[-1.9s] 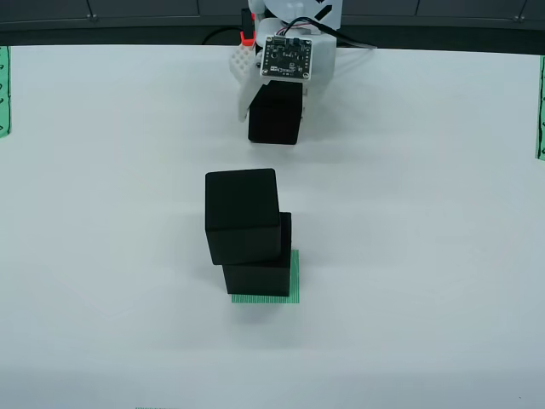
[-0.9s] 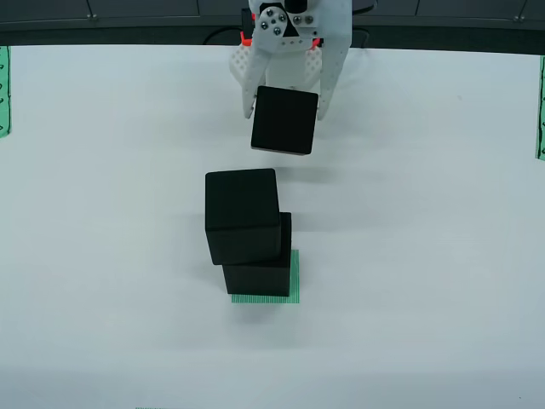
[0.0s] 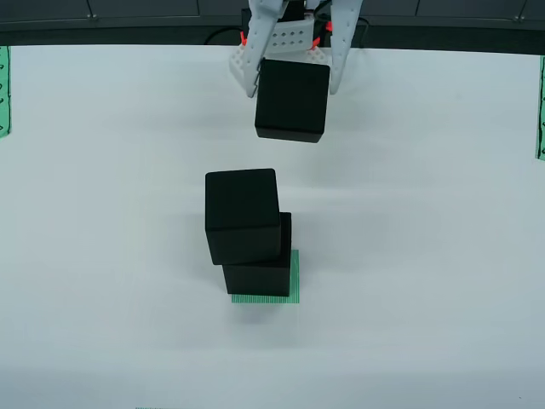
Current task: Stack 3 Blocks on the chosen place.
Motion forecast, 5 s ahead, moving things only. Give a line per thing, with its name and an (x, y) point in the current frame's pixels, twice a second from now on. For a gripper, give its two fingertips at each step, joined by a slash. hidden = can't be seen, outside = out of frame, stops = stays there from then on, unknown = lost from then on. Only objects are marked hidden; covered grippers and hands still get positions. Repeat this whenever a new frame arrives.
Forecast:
black cube: (292, 101) (294, 97) (290, 105) (266, 123) (242, 141) (234, 141) (223, 149) (222, 162) stops
gripper: (331, 97)/(271, 103) (340, 84)/(273, 95) (335, 90)/(262, 102) (309, 106)/(233, 116) (284, 120)/(208, 127) (278, 121)/(202, 127) (262, 131)/(187, 134) (261, 140)/(187, 141) (261, 146)/(188, 148) (261, 146)/(183, 148) (261, 141)/(171, 145)

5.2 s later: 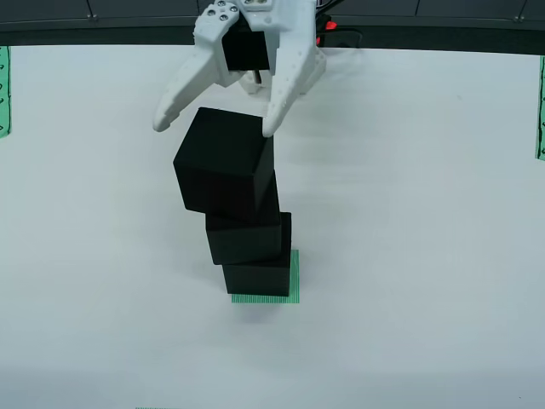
gripper: (260, 134)/(169, 138) (269, 135)/(197, 137) (285, 68)/(263, 69) (286, 42)/(286, 42) (283, 32)/(283, 32) (261, 25)/(261, 25) (244, 43)/(244, 43) (247, 105)/(247, 105) (257, 99)/(257, 99) (262, 126)/(262, 126) (263, 158)/(263, 158)

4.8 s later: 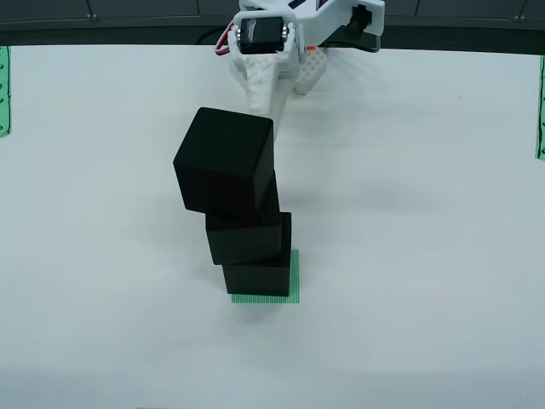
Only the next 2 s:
gripper: (263, 153)/(263, 153) (268, 162)/(268, 162) (264, 163)/(264, 163) stops

